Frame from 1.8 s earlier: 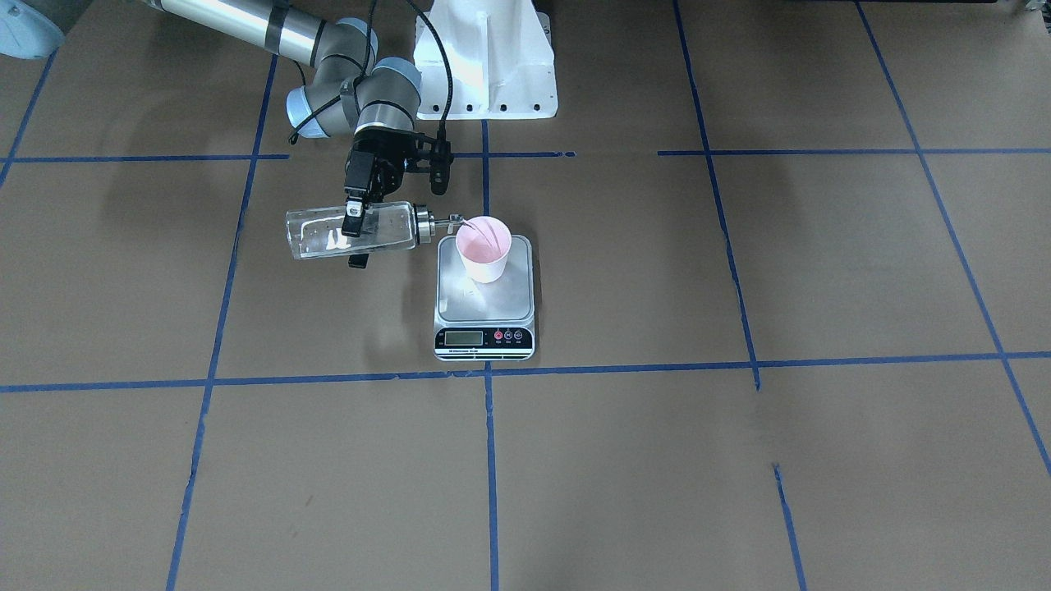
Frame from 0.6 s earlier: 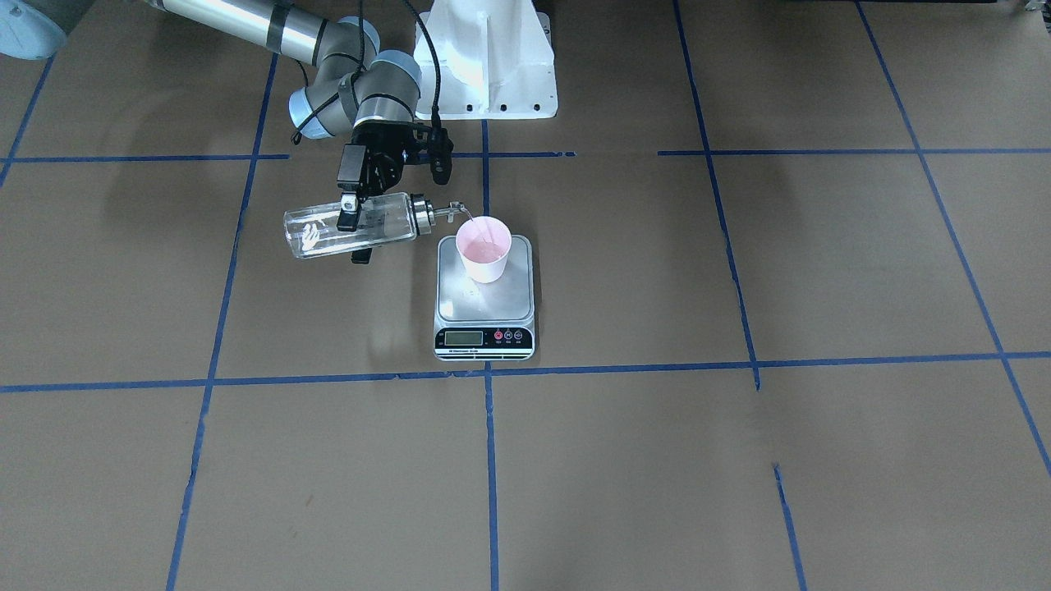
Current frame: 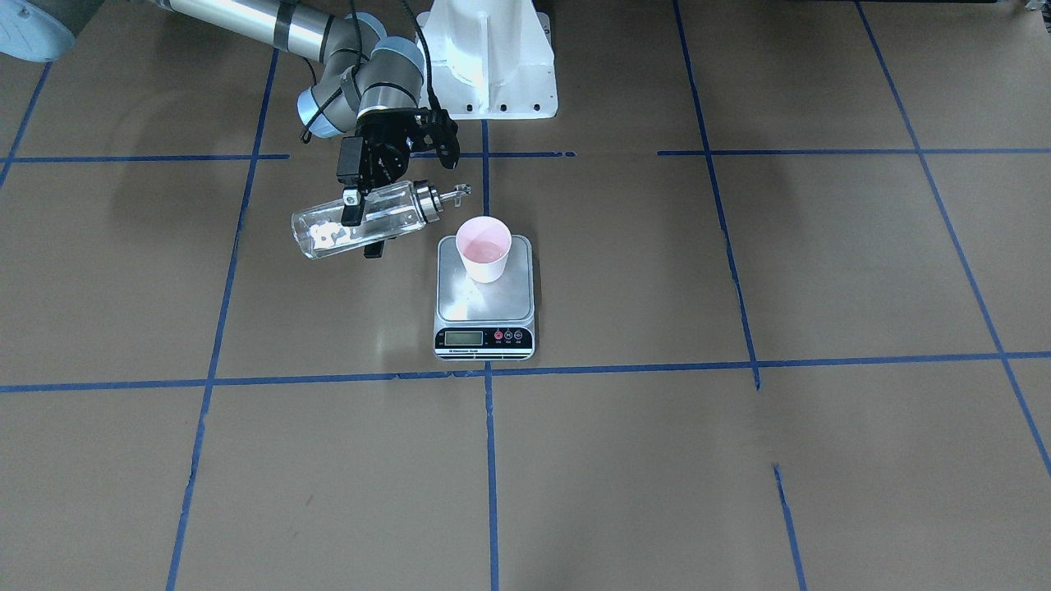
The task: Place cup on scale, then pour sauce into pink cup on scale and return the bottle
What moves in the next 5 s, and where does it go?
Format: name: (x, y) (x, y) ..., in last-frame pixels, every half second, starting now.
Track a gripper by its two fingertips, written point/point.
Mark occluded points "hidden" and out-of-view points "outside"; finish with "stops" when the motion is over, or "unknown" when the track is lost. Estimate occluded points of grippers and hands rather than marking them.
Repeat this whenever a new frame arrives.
clear glass bottle with metal spout: (370, 218) (367, 206) (361, 194) (349, 188) (338, 199) (327, 210) (314, 222) (277, 243) (241, 260) (207, 271) (173, 261)
robot's right gripper: (374, 254)/(355, 226) (381, 247)/(352, 221) (377, 230)/(336, 206) (372, 224)/(324, 204) (370, 224)/(322, 204) (360, 231)/(310, 210) (332, 262)/(283, 239) (302, 288)/(250, 268) (270, 304)/(215, 291) (241, 312)/(182, 309) (209, 298)/(143, 304)

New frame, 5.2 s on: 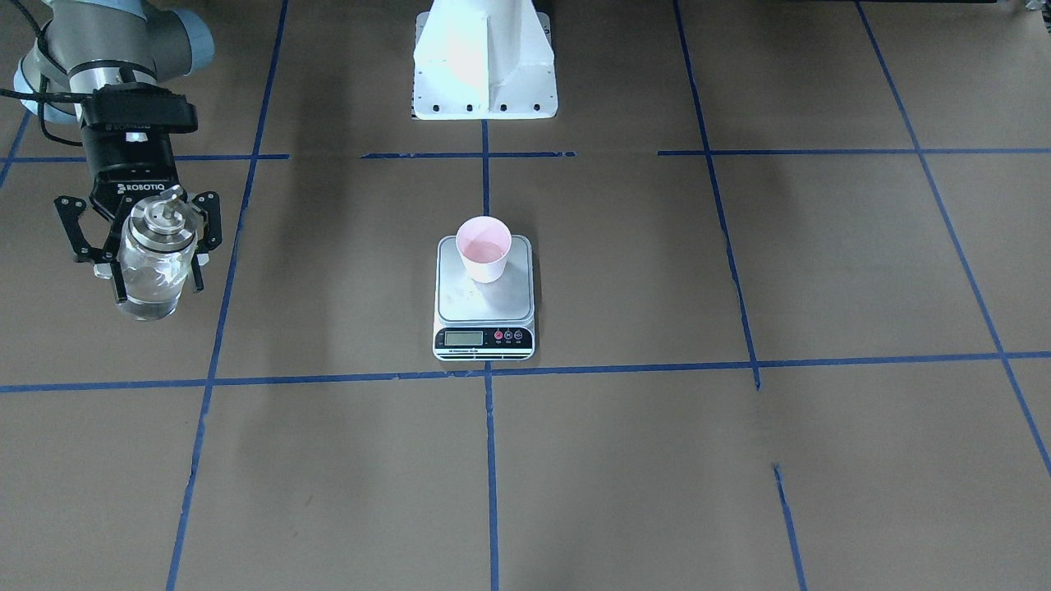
clear glass bottle with metal spout: (158, 253) (136, 259) (114, 264) (92, 270) (124, 270) (162, 270) (185, 270) (185, 274) (184, 277) stops
robot's right gripper: (198, 292)/(131, 301) (177, 283)/(111, 295) (145, 292)/(86, 303) (130, 305)/(74, 310) (165, 297)/(112, 301) (199, 295)/(148, 298) (220, 306)/(171, 309) (218, 309)/(169, 312) (217, 309)/(169, 312) (221, 310)/(173, 313) (226, 309)/(178, 313)

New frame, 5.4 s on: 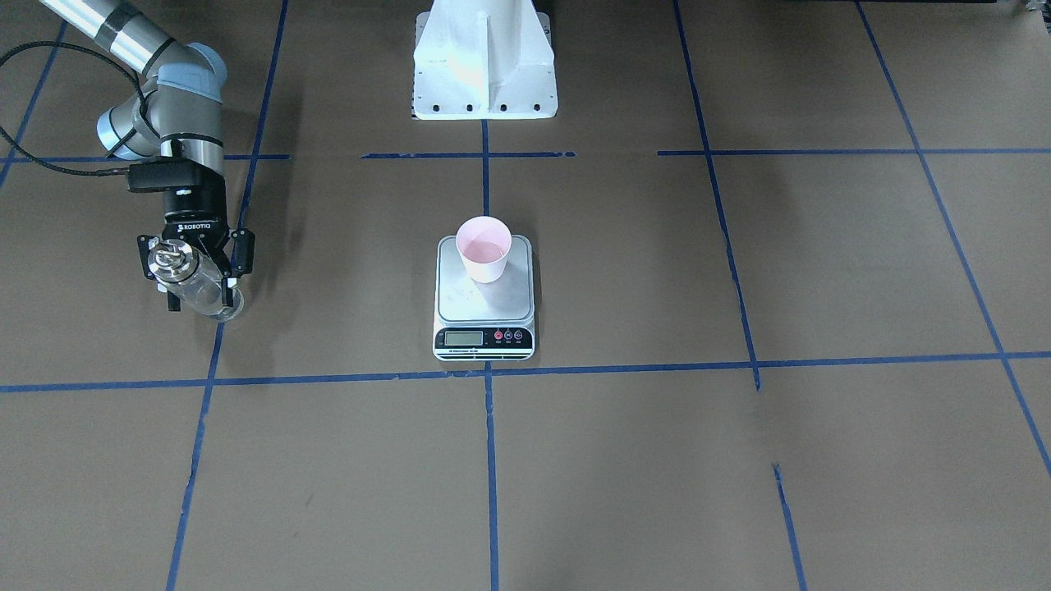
robot's right gripper: (227, 309)/(179, 313) (228, 308)/(181, 313) (237, 304)/(174, 309) (238, 302)/(171, 308) (235, 300)/(167, 306) (241, 294)/(175, 300) (232, 283)/(166, 289) (238, 263)/(172, 270) (242, 231)/(179, 242) (242, 195)/(179, 210) (250, 158)/(182, 176)

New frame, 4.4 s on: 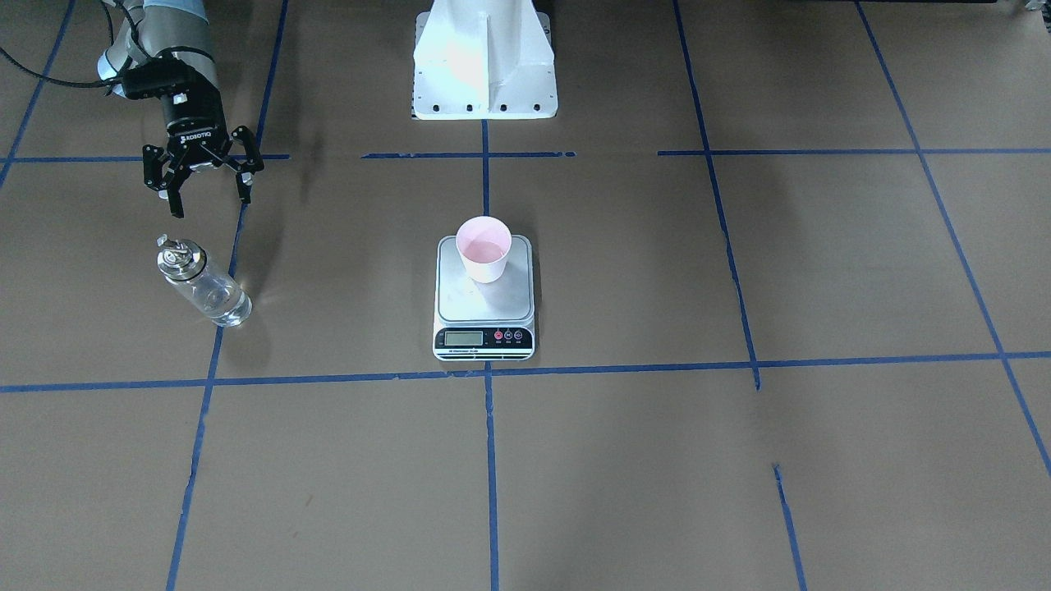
robot's right gripper: (244, 205)/(181, 218) (246, 169)/(180, 186) (255, 140)/(182, 157) (240, 147)/(159, 159) (189, 177)/(97, 188) (49, 220)/outside outside outside outside outside outside

